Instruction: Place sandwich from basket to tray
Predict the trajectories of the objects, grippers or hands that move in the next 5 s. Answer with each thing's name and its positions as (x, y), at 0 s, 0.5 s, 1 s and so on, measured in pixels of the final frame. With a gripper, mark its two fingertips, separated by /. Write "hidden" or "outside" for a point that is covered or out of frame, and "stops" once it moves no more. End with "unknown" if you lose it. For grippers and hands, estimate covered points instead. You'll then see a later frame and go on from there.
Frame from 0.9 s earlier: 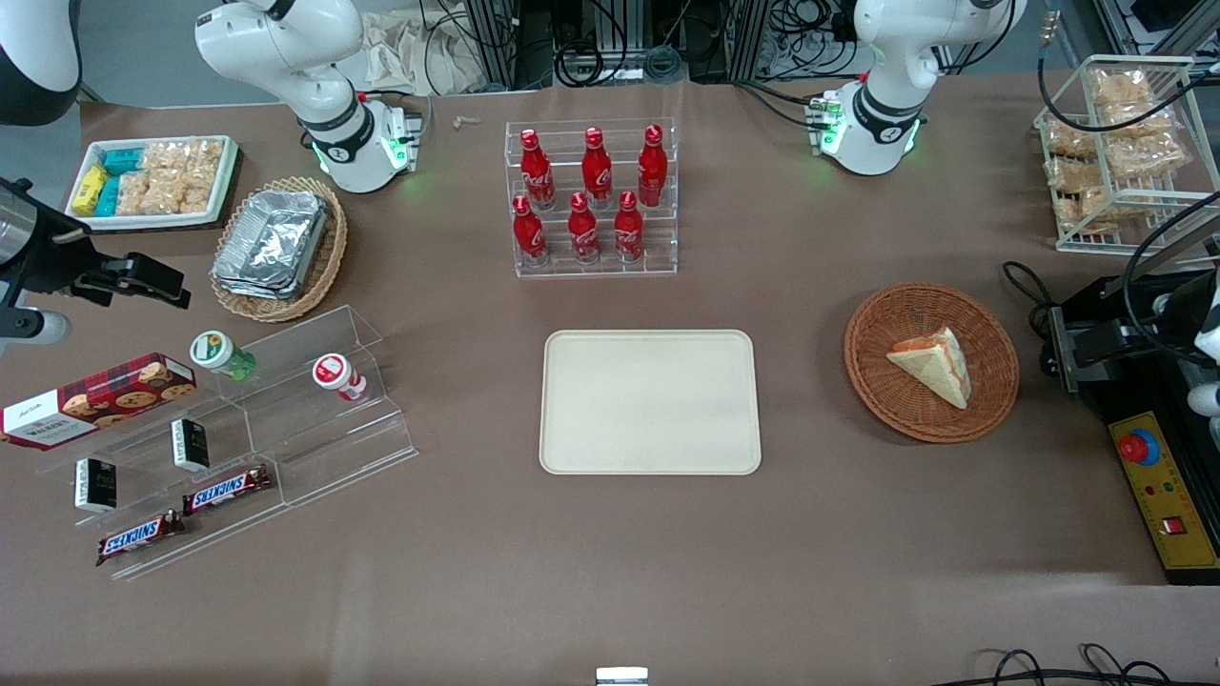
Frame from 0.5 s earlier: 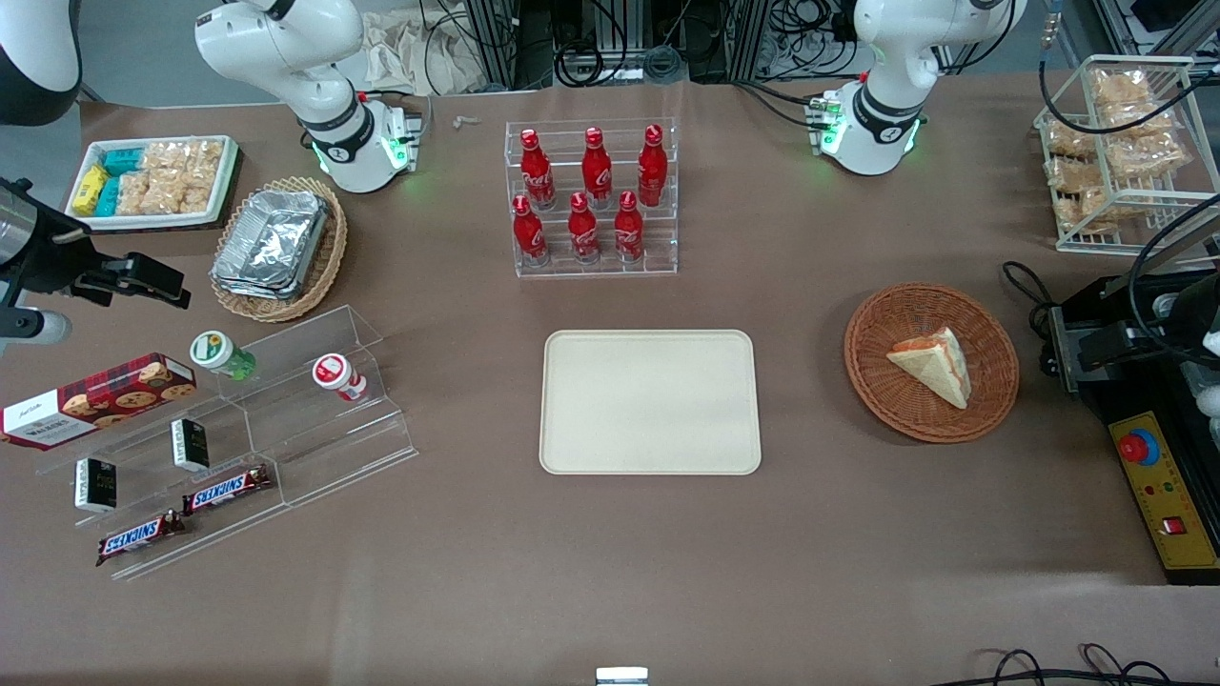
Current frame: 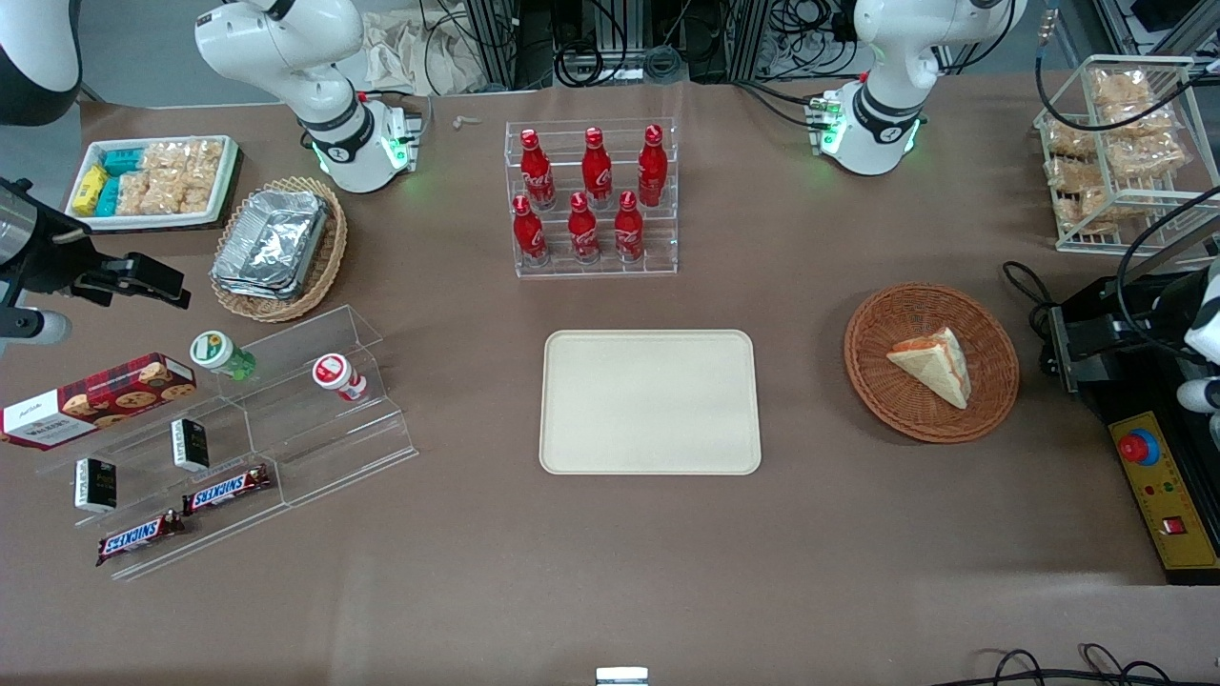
triangular sandwich: (932, 366) (932, 366) (932, 366) (932, 366) (934, 368) (936, 370) (938, 371) (957, 375) (940, 378) (878, 383) (810, 390)
gripper: (1072, 353)/(1151, 346) (1030, 327)/(1102, 318) (975, 329)/(1032, 309) (941, 345)/(987, 316) (921, 371)/(960, 340) (921, 368)/(952, 340) (933, 364)/(943, 354) (961, 354)/(968, 347) (957, 362)/(967, 356) (876, 365)/(886, 362) (805, 367)/(815, 364)

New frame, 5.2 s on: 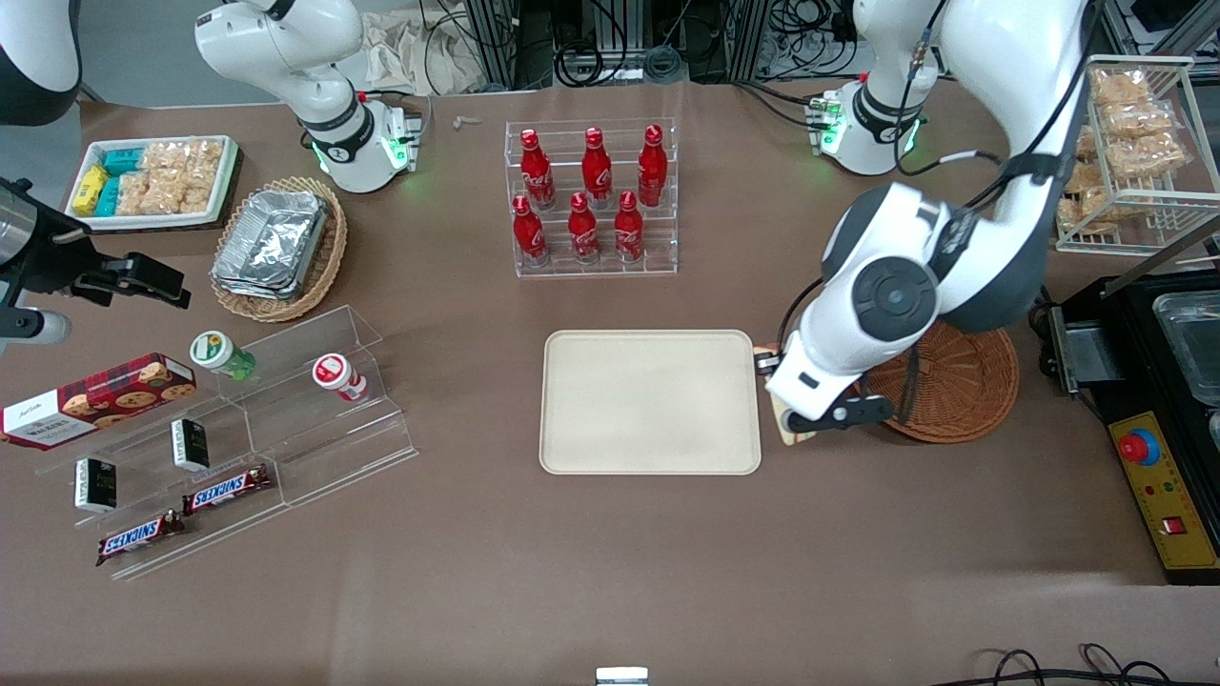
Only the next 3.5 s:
triangular sandwich: (789, 393) (742, 402) hidden hidden hidden (719, 414) stops
gripper: (785, 372)/(795, 371) (741, 389)/(750, 388) (724, 395)/(734, 394) (708, 397)/(745, 395) (780, 399)/(839, 388) (903, 375)/(971, 357) (998, 368)/(1074, 358) (1025, 370)/(1104, 361)

